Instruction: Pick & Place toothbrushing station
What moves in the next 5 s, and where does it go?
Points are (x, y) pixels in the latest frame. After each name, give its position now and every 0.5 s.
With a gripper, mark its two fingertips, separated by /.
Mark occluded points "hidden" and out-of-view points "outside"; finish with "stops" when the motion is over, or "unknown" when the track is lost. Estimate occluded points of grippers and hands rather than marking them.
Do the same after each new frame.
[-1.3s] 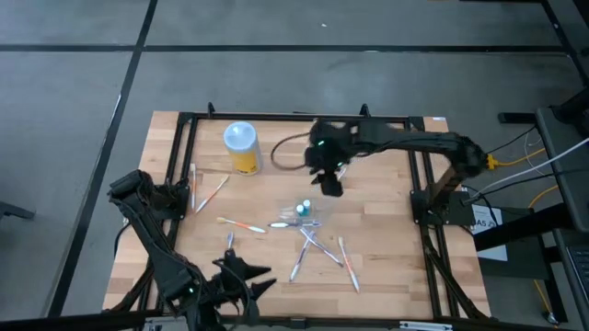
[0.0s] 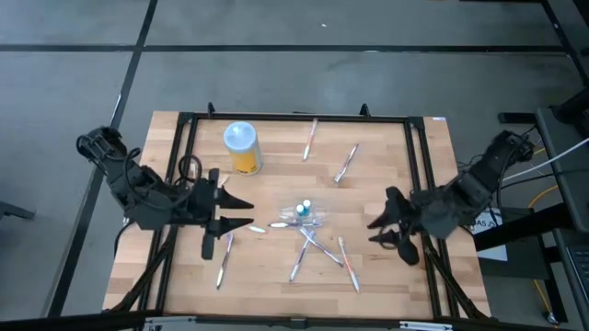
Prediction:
robot's left gripper: (254, 207)/(254, 220) (245, 200)/(243, 210) (228, 151)/(228, 160) (237, 172)/(239, 180) (247, 177)/(249, 185) (243, 174)/(244, 183) (240, 183)/(240, 192) stops
robot's right gripper: (369, 240)/(368, 229) (384, 243)/(383, 231) (397, 221)/(397, 211) (395, 232)/(398, 225) (361, 234)/(364, 231) (348, 235)/(353, 230) (336, 236)/(343, 231) (336, 235)/(339, 233) (333, 236)/(333, 236) (327, 218)/(327, 218) (324, 189)/(324, 189)

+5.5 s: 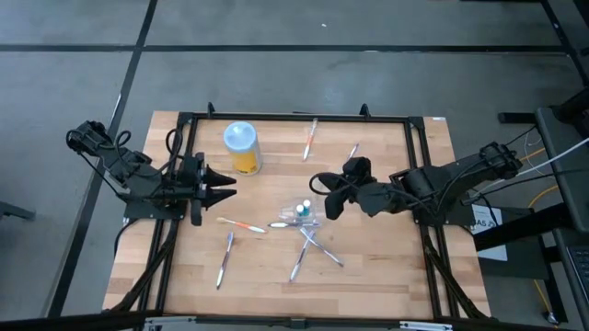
orange and white toothbrush: hidden hidden hidden (304, 198) (294, 199) (287, 199) (283, 200) (280, 199) stops
robot's left gripper: (238, 182)/(238, 191) (238, 181)/(238, 191) (236, 184)/(237, 193) (233, 185)/(233, 195) (232, 185)/(232, 195) (232, 185)/(232, 195) (230, 188)/(231, 197) (229, 189)/(229, 199) (226, 189)/(227, 199) (222, 185)/(224, 195) (222, 183)/(223, 192)
robot's right gripper: (320, 177)/(320, 177) (329, 179)/(329, 179) (324, 178)/(324, 178) (306, 178)/(306, 178) (286, 185)/(286, 185) (282, 186)/(282, 186) (277, 190)/(277, 190) (276, 190)/(278, 187) (293, 182)/(299, 175) (317, 162)/(322, 158) (322, 133)/(327, 132)

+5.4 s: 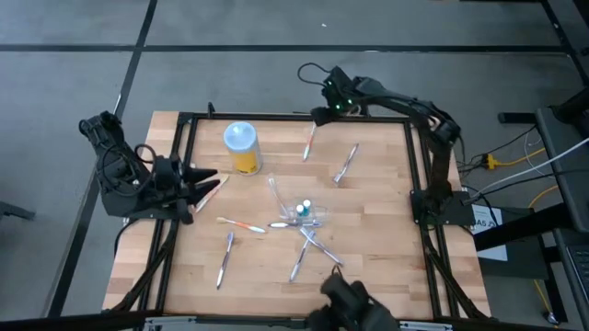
robot's left gripper: (219, 171)/(221, 180) (220, 162)/(223, 169) (220, 162)/(223, 170) (220, 161)/(223, 169) (220, 161)/(223, 169) (220, 161)/(223, 170) (223, 171)/(225, 180) (219, 183)/(220, 193) (217, 190)/(217, 201) stops
robot's right gripper: (320, 121)/(325, 120) (316, 116)/(321, 116) (314, 115)/(320, 115) (314, 118)/(319, 118) (312, 123)/(318, 122) (310, 125)/(310, 125) (296, 121)/(296, 121) (287, 167)/(287, 167) (274, 187)/(274, 187) (277, 195)/(277, 195) (273, 195)/(274, 193)

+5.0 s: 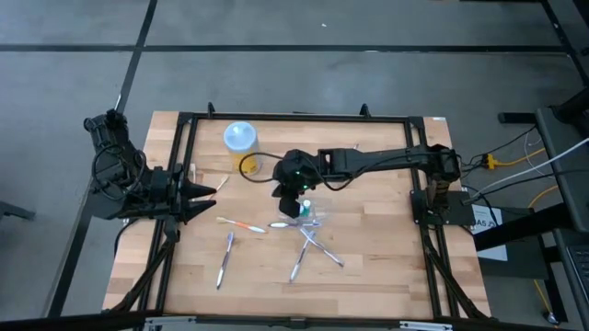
robot's left gripper: (217, 192)/(217, 202) (217, 192)/(217, 203) (217, 216)/(219, 223) (209, 224)/(217, 226) (222, 212)/(230, 212) (236, 213)/(240, 213) (236, 219)/(236, 219) (246, 233)/(246, 233) (260, 260)/(260, 260) (264, 257)/(265, 257) (256, 264)/(256, 264)
robot's right gripper: (273, 194)/(273, 192) (266, 196)/(269, 187) (271, 216)/(273, 206) (281, 222)/(281, 212) (299, 238)/(295, 226) (308, 258)/(304, 245) (321, 260)/(317, 246) stops

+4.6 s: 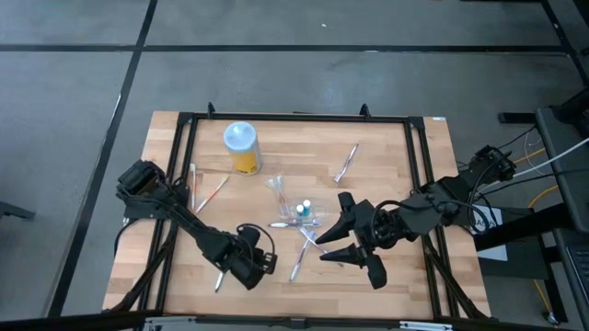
robot's left gripper: (263, 257)/(263, 257) (255, 266)/(255, 266) (259, 272)/(259, 272) (256, 268)/(256, 268) (243, 269)/(243, 269) (248, 252)/(249, 252) (244, 241)/(254, 243) (244, 250)/(252, 252) (247, 252)/(250, 252) (249, 251)/(250, 251) (252, 253)/(252, 253)
robot's right gripper: (320, 258)/(316, 243) (321, 260)/(316, 245) (323, 264)/(318, 249) (325, 267)/(319, 252) (326, 269)/(320, 254) (326, 269)/(320, 254) (330, 277)/(323, 262) (333, 281)/(326, 266) stops

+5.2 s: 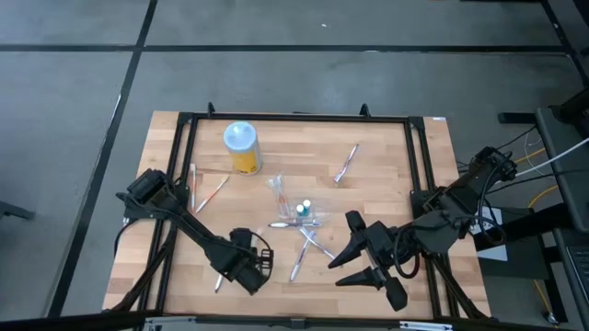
orange and white toothbrush: (254, 250) (268, 230) (270, 224) (271, 224) (271, 224) (271, 224) hidden hidden hidden hidden hidden
robot's left gripper: (253, 254)/(253, 254) (266, 232)/(266, 232) (271, 219)/(271, 219) (274, 255)/(276, 257) (269, 296)/(269, 296) (270, 294)/(270, 295) (266, 251)/(267, 251) (269, 233)/(278, 233) (268, 228)/(276, 229) (265, 236)/(273, 237) (261, 258)/(263, 258)

